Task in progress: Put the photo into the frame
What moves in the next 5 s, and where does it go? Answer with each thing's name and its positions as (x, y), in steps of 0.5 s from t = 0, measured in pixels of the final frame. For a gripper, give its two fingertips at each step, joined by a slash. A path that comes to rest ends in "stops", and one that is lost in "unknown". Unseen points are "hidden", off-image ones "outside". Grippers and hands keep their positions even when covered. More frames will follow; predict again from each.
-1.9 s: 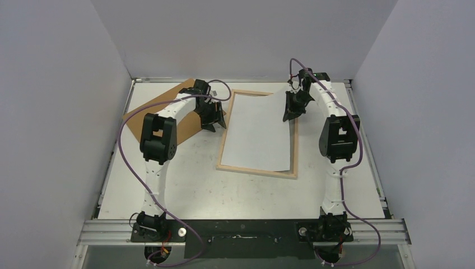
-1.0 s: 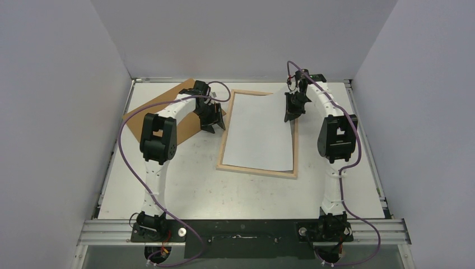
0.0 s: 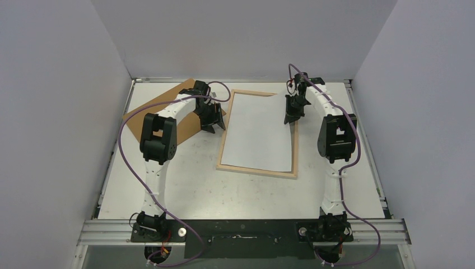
robot's left gripper: (215, 132)/(225, 129) (215, 132)/(225, 129) (212, 126)/(223, 124) (203, 117)/(215, 115) (172, 101)/(191, 98) (158, 93)/(178, 91) (168, 115)/(185, 110) (171, 125)/(186, 119) (170, 130)/(186, 124) stops
robot's right gripper: (285, 123)/(287, 123) (284, 124)/(287, 124) (287, 118)/(295, 120) (293, 104)/(303, 107) (244, 100)/(253, 105) (210, 106)/(222, 110) (209, 105)/(220, 107) (213, 102)/(225, 102) (212, 106)/(223, 107) (219, 110)/(231, 111) (216, 109)/(227, 111)

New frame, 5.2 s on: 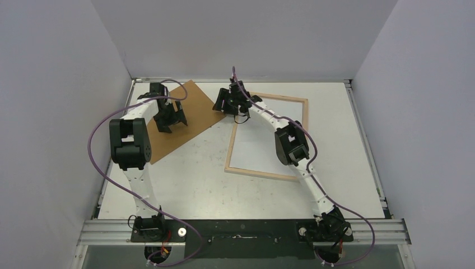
brown backing board: (173, 120) (172, 126) (171, 131) stops
robot's left gripper: (171, 131)/(187, 125) (170, 136)/(185, 130) (171, 146)/(187, 139) (163, 148)/(181, 139) (134, 156)/(150, 141) (130, 174)/(144, 157) (132, 173)/(144, 155) (130, 173)/(142, 155) (128, 173)/(141, 155) (131, 174)/(144, 157) (136, 170)/(147, 153)
robot's right gripper: (213, 110)/(223, 113) (212, 122)/(222, 125) (211, 131)/(221, 134) (215, 135)/(227, 136) (215, 132)/(229, 133) (216, 128)/(229, 131) (216, 128)/(229, 131) (215, 128)/(228, 132) (215, 128)/(228, 132) (214, 129)/(227, 132) (211, 130)/(223, 134)

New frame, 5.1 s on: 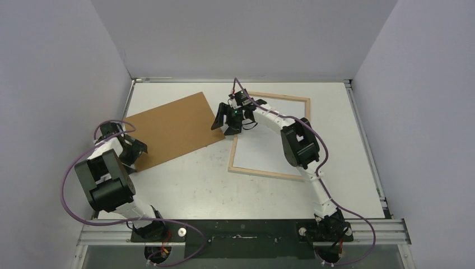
brown backing board: (173, 131) (175, 130) (184, 127) (193, 127) (201, 126) (201, 126) (198, 121) (193, 116) (194, 116) (197, 115) (198, 114)
robot's left gripper: (136, 170)/(147, 153) (139, 168)/(149, 152) (147, 165)/(159, 150) (152, 161)/(164, 147) (158, 158)/(170, 144) (159, 158)/(171, 145) (158, 158)/(171, 144) (150, 147)/(164, 134) (144, 131)/(160, 123) (186, 120)/(202, 127) (206, 118)/(219, 132)
robot's right gripper: (211, 129)/(223, 134) (213, 130)/(226, 133) (220, 130)/(233, 132) (227, 136)/(241, 137) (236, 140)/(249, 143) (243, 140)/(248, 142) (243, 127)/(245, 129) (238, 119)/(240, 120) (239, 116)/(241, 118) (241, 114)/(243, 116) (244, 115)/(245, 117)

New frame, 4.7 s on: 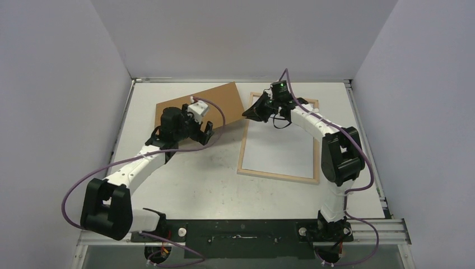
brown backing board: (199, 115) (197, 114) (198, 114) (202, 112) (194, 102) (187, 91) (179, 81) (188, 75) (198, 70) (206, 65) (212, 64)
robot's left gripper: (199, 120)/(214, 131) (205, 120)/(216, 134) (204, 123)/(211, 133) (207, 119)/(208, 121) (204, 112)/(205, 114) (176, 87)/(178, 88) (169, 77)/(171, 78) (175, 75)/(177, 75) (176, 59)/(177, 59) (176, 41)/(177, 41) (182, 40)/(183, 40)
robot's right gripper: (244, 114)/(245, 116) (244, 114)/(246, 116) (246, 116)/(247, 118) (248, 112)/(249, 114) (245, 88)/(252, 103) (255, 68)/(263, 80) (255, 74)/(264, 86) (252, 71)/(261, 81) (249, 78)/(256, 88) (257, 63)/(259, 73) (266, 46)/(272, 59)

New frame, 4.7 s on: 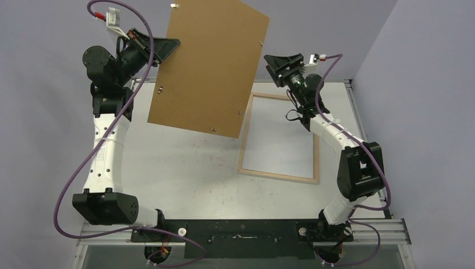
brown backing board: (209, 63) (215, 65) (217, 63) (221, 62) (225, 62) (230, 64) (243, 76) (266, 87) (299, 91) (312, 99) (312, 100)
robot's left gripper: (177, 39)/(178, 39) (186, 43)/(187, 43) (188, 44)/(188, 44) (189, 41)/(189, 40) (189, 39)/(189, 38) (191, 43)/(191, 42) (184, 70)/(191, 57) (183, 108)/(197, 95) (226, 127)/(238, 123) (238, 129)/(248, 128) (240, 128)/(248, 127)
robot's right gripper: (265, 56)/(267, 66) (267, 51)/(274, 64) (263, 62)/(276, 72) (272, 76)/(284, 86) (270, 58)/(272, 67) (267, 58)/(267, 59) (278, 63)/(278, 64) (287, 76)/(288, 78) (328, 80)/(328, 82) (336, 92)/(337, 94) (338, 92)/(338, 94)

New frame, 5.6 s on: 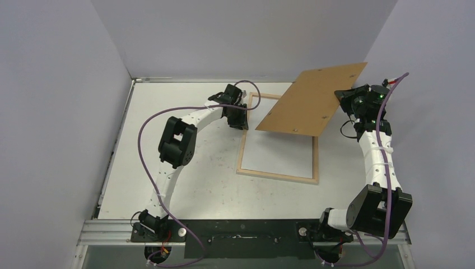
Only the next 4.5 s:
white photo sheet: (280, 137) (263, 137) (248, 135) stops
wooden picture frame: (281, 137) (263, 138) (249, 135) stops
brown backing board: (311, 100) (297, 99) (272, 103) (250, 112) (244, 119) (250, 118) (250, 117) (248, 120) stops
robot's left gripper: (242, 128)/(247, 128) (226, 131)/(230, 130) (208, 134)/(214, 132) (195, 128)/(206, 121) (193, 128)/(203, 121) (197, 133)/(205, 126) (204, 133)/(210, 128) (204, 137)/(209, 133) stops
robot's right gripper: (337, 92)/(338, 94) (324, 88)/(324, 90) (295, 88)/(296, 90) (265, 97)/(265, 99) (260, 100)/(261, 101) (271, 99)/(272, 100) (270, 97)/(271, 98) (266, 102)/(267, 103) (266, 105)/(266, 106) (266, 106)/(267, 107)

